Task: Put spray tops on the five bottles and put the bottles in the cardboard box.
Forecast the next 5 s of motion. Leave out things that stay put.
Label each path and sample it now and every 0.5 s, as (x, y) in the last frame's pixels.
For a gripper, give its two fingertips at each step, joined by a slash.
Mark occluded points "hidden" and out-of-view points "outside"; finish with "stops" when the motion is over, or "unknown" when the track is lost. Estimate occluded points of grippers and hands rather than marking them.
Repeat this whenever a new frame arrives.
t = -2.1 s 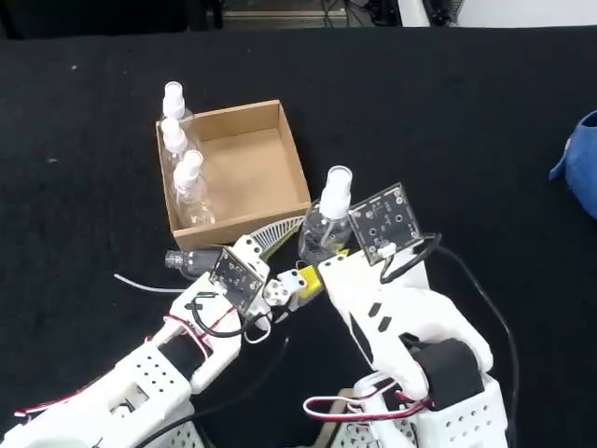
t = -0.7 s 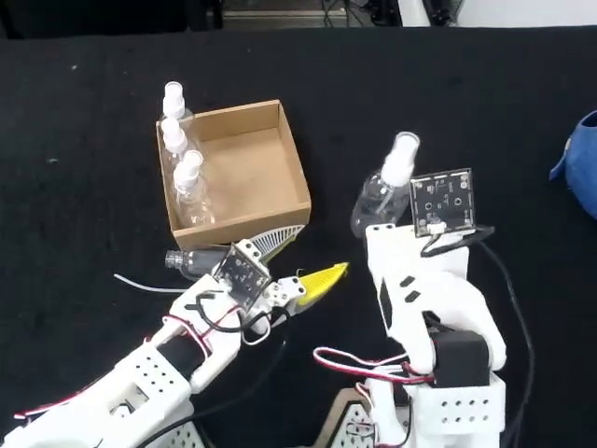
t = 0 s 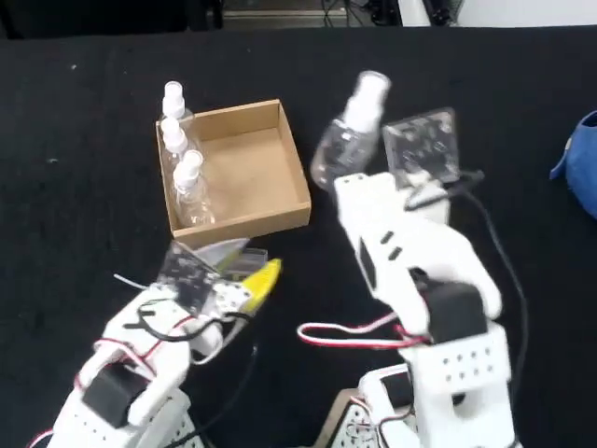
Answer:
clear spray bottle: (349, 134) (287, 117) (281, 145) (273, 168) (269, 164) (281, 145) (277, 145) (271, 145) (268, 132) (270, 128) (272, 124)
left gripper: (250, 239)/(281, 260) (145, 248)/(182, 255) (131, 252)/(163, 254) (119, 256)/(147, 253) stops
right gripper: (324, 166)/(362, 157) (264, 138)/(301, 133) (259, 168)/(296, 158) (253, 192)/(289, 178) (247, 185)/(285, 174) (259, 154)/(296, 152) (256, 156)/(293, 150) (251, 153)/(287, 147) (248, 145)/(284, 138) (251, 140)/(286, 134) (253, 136)/(289, 131)

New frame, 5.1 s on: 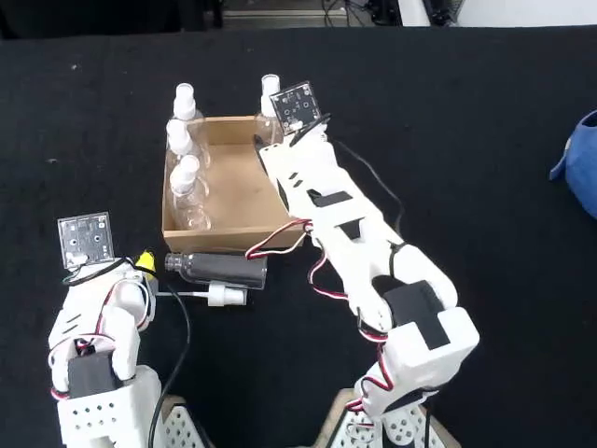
left gripper: (119, 256)/(147, 251) (119, 256)/(147, 251) (119, 256)/(147, 251) (119, 256)/(147, 251) (119, 256)/(147, 251) (117, 253)/(146, 247) (80, 257)/(112, 244) (43, 267)/(80, 248) (20, 278)/(61, 252) (2, 286)/(47, 256) (2, 286)/(47, 256)
right gripper: (254, 135)/(289, 130) (254, 135)/(290, 130) (256, 137)/(293, 131) (262, 140)/(297, 135) (267, 144)/(301, 139) (278, 157)/(313, 151) (258, 233)/(281, 210) (233, 281)/(246, 246) (220, 287)/(234, 250) (211, 292)/(223, 252) (210, 295)/(222, 253)

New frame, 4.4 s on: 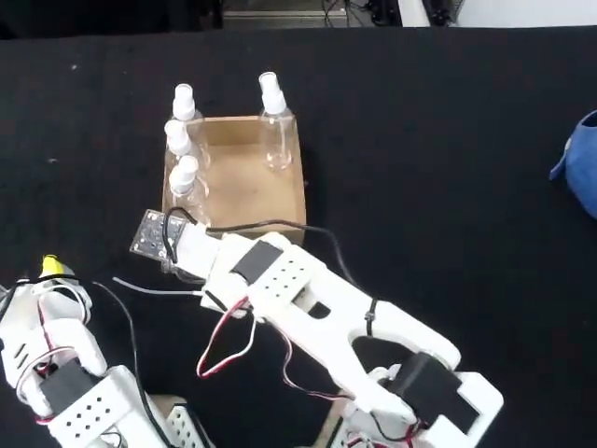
clear uncapped bottle: (220, 267) hidden hidden hidden hidden (228, 274) (230, 275) (236, 286) (237, 294) (233, 296) (293, 279)
white spray top with tube: (198, 293) (197, 296) (195, 298) (196, 297) (197, 294) (197, 294) (197, 294) (196, 307) (195, 317) stops
right gripper: (211, 291)/(224, 252) (210, 294)/(222, 253) (210, 297)/(220, 254) (212, 296)/(220, 253) (218, 293)/(225, 252) (227, 291)/(233, 255) (228, 292)/(235, 257) (230, 303)/(237, 268) (228, 311)/(235, 275) (225, 312)/(232, 277) (281, 294)/(294, 261)

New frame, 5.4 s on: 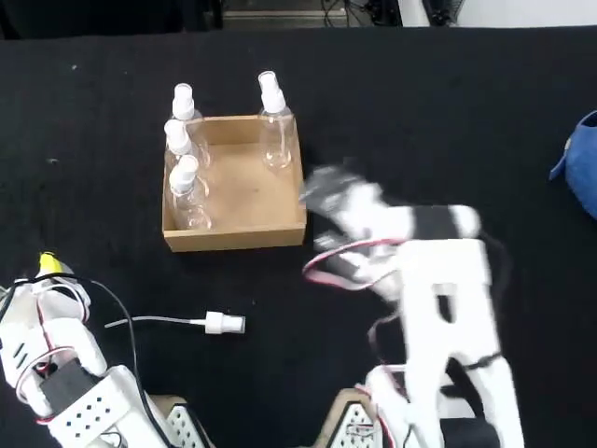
clear uncapped bottle: (362, 262) (435, 277) (459, 284) (429, 281) (333, 281) (190, 294) (121, 299) (101, 297) (84, 309) (91, 301) (94, 302)
left gripper: (0, 286)/(43, 253) (0, 281)/(47, 250) (0, 279)/(49, 249) (0, 274)/(42, 245) (0, 266)/(32, 238) outside outside outside (0, 297)/(7, 310) (48, 281)/(70, 298) (78, 267)/(106, 298)
right gripper: (346, 273)/(367, 244) (417, 280)/(445, 260) (440, 285)/(471, 267) (410, 283)/(441, 265) (314, 284)/(345, 266) (172, 300)/(199, 277) (103, 305)/(129, 281) (82, 302)/(110, 279) (84, 317)/(112, 287) (152, 329)/(172, 296) (187, 331)/(199, 303)

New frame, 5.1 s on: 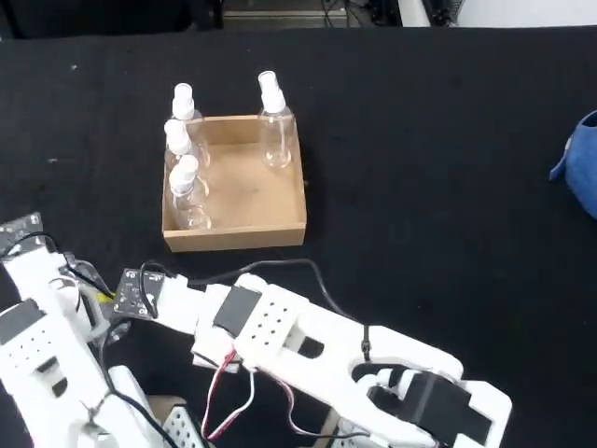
clear uncapped bottle: (94, 302) (75, 303) (62, 320) (65, 322) (51, 321) (28, 318) (89, 299) (206, 270) (323, 240) (320, 252) (318, 265)
white spray top with tube: hidden (196, 315) (196, 315) (196, 315) (196, 313) (195, 309) (264, 290) (380, 263) (495, 235) (501, 244) (506, 252)
left gripper: (82, 264)/(111, 299) (65, 290)/(100, 318) (54, 322)/(91, 346) (57, 325)/(92, 355) (45, 324)/(79, 352) (24, 317)/(61, 340) (78, 299)/(113, 325) (183, 274)/(213, 308) (287, 248)/(313, 290) (288, 259)/(315, 299) (288, 270)/(316, 307)
right gripper: (191, 331)/(201, 304) (195, 322)/(199, 312) (195, 320)/(198, 313) (195, 320)/(198, 313) (194, 318)/(198, 310) (193, 313)/(198, 306) (262, 294)/(268, 289) (376, 264)/(384, 263) (491, 234)/(499, 238) (496, 241)/(504, 246) (502, 248)/(510, 254)

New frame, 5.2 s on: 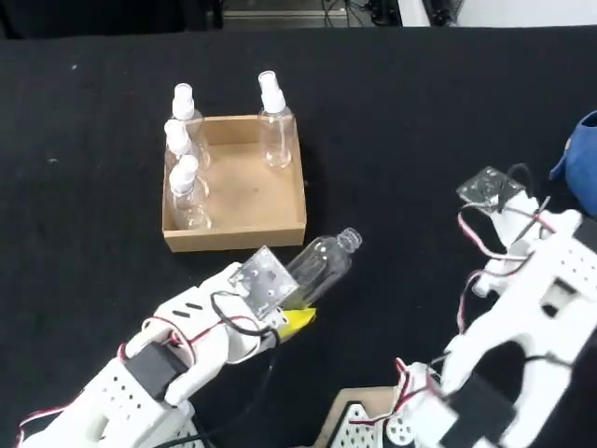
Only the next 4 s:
white spray top with tube: (508, 256) (508, 255) (508, 253) (508, 253) (511, 264) (517, 288) (515, 298) (510, 304) (528, 238)
right gripper: (505, 251)/(512, 257) (505, 252)/(512, 258) (504, 250)/(512, 256) (504, 250)/(512, 256) (508, 264)/(514, 264) (514, 291)/(519, 284) (511, 299)/(518, 293) (507, 305)/(514, 299) (524, 240)/(532, 235)

